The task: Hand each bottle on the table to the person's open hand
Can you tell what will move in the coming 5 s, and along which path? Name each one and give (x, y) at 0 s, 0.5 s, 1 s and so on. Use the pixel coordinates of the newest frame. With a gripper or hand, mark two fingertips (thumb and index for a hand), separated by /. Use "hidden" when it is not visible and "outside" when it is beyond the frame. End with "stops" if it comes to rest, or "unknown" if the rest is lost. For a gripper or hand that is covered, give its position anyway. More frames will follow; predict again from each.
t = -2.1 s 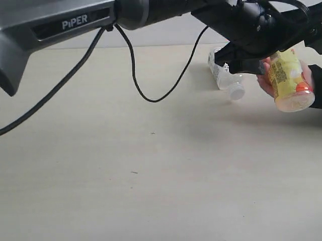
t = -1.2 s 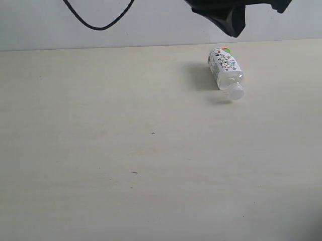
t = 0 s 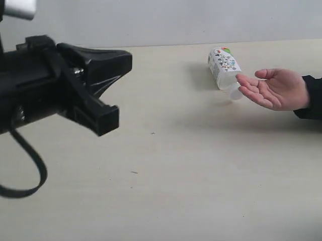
clear bottle with white patterned label: (226, 72) (226, 72) (226, 72) (226, 72) (226, 72) (226, 72) (226, 72) (226, 65) (234, 29) (249, 6) (278, 28)
person's hand: (256, 74)/(236, 76) (257, 73)/(239, 75) (257, 72)/(240, 74) (256, 72)/(240, 75) (255, 73)/(240, 76) (253, 73)/(240, 78) (252, 74)/(238, 79) (251, 75)/(237, 80) (252, 76)/(235, 82) (251, 75)/(233, 82) (252, 74)/(234, 80)
robot's left gripper: (138, 60)/(138, 60) (79, 123)/(79, 124) stops
robot's right gripper: outside outside outside outside (230, 35)/(235, 35) (210, 71)/(239, 68) (207, 83)/(236, 79) (211, 82)/(232, 81) (216, 37)/(239, 36) outside (257, 32)/(289, 31)

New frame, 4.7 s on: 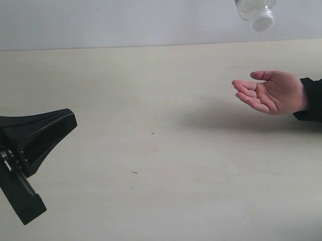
clear bottle with white patterned label: (255, 4) (294, 44) (288, 60) (281, 76) (275, 89) (275, 89) (274, 88) hidden hidden hidden hidden
person's hand: (251, 75)/(232, 82) (253, 73)/(235, 78) (254, 73)/(237, 78) (255, 73)/(238, 78) (256, 73)/(239, 78) (256, 74)/(239, 79) (256, 73)/(239, 79) outside outside outside outside
robot's right gripper: (233, 3)/(261, 3) (267, 51)/(300, 50) (256, 82)/(287, 80) (248, 96)/(277, 94) (241, 96)/(283, 93) (244, 87)/(287, 83) (263, 40)/(286, 41) (273, 11)/(273, 11) (311, 12)/(311, 12) (302, 19)/(302, 19) (297, 22)/(298, 22)

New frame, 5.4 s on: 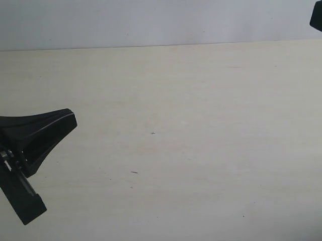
robot's left gripper: (78, 124)/(79, 125) (78, 124)/(79, 125) (78, 124)/(79, 125) (78, 124)/(79, 125) (78, 124)/(79, 125) (78, 124)/(79, 125) (53, 112)/(53, 112) outside outside outside outside
robot's right gripper: (299, 22)/(299, 22) outside outside outside outside stops

